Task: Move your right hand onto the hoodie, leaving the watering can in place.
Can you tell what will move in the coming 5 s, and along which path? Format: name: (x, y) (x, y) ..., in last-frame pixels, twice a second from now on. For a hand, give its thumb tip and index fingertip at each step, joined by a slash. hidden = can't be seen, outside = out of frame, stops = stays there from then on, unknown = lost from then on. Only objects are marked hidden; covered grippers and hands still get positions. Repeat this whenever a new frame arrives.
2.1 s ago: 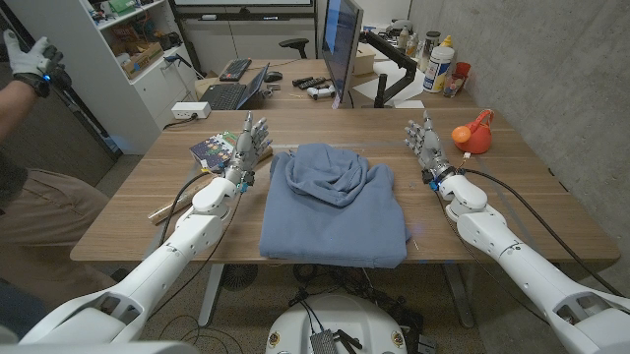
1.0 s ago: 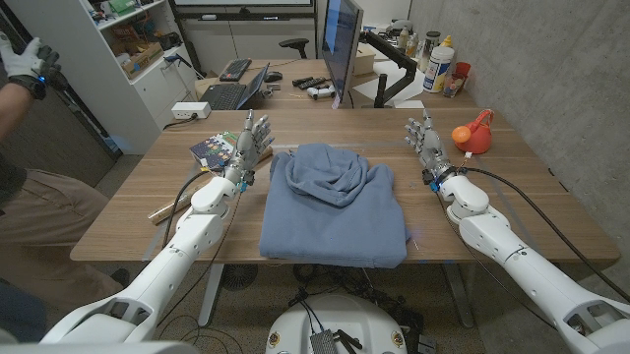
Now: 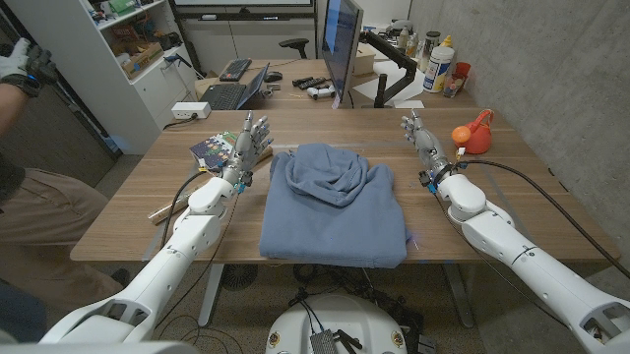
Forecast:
right robot hand: (412, 110)/(403, 118) (406, 109)/(401, 116) (402, 110)/(399, 115) (394, 114)/(392, 116) (386, 117)/(386, 117) (379, 120)/(380, 118) (372, 122)/(375, 118) (360, 129)/(365, 121) (349, 136)/(355, 125) (337, 144)/(345, 129) (328, 150)/(336, 132)
human hand in white glove: (25, 39)/(0, 47) (19, 39)/(0, 49) (10, 38)/(0, 47) outside outside outside outside outside outside outside outside

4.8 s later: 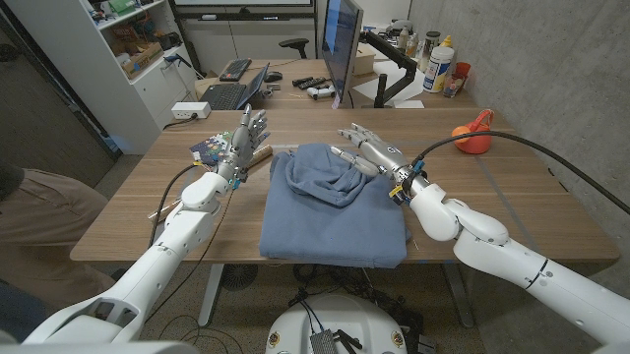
right robot hand: (331, 148)/(339, 131) (324, 155)/(331, 135) (317, 161)/(325, 138) (311, 165)/(320, 141) (306, 168)/(315, 145) (302, 175)/(310, 152) (302, 179)/(308, 156) (302, 181)/(308, 159) (302, 182)/(309, 162) stops

